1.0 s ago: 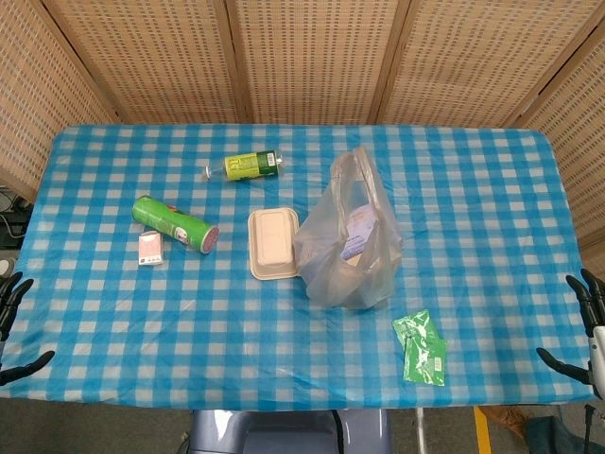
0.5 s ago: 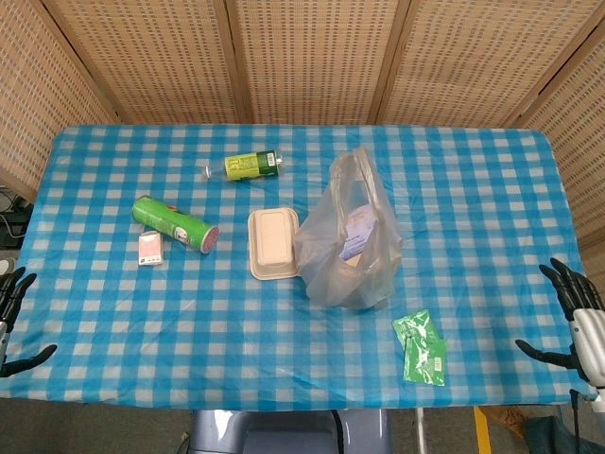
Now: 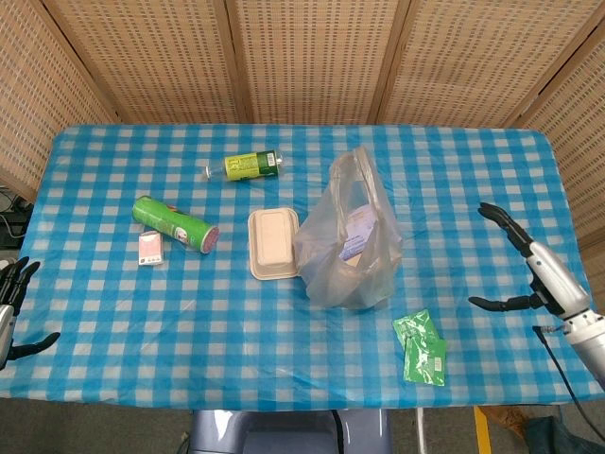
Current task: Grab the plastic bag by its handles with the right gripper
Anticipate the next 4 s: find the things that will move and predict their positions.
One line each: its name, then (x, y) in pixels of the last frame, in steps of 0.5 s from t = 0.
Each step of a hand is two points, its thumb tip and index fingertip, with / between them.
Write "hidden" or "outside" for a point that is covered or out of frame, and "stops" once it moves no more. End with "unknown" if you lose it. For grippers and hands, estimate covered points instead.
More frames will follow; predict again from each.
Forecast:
left robot hand: (59, 334)/(40, 263) (56, 329)/(35, 258) (52, 326)/(29, 255) (49, 323)/(24, 251) stops
right robot hand: (469, 299)/(478, 209) (419, 277)/(406, 187) (373, 267)/(359, 184) (336, 265)/(315, 191) (319, 273)/(302, 204) (309, 270)/(298, 215) (304, 257)/(302, 229) (306, 230)/(320, 212) (318, 200)/(330, 198)

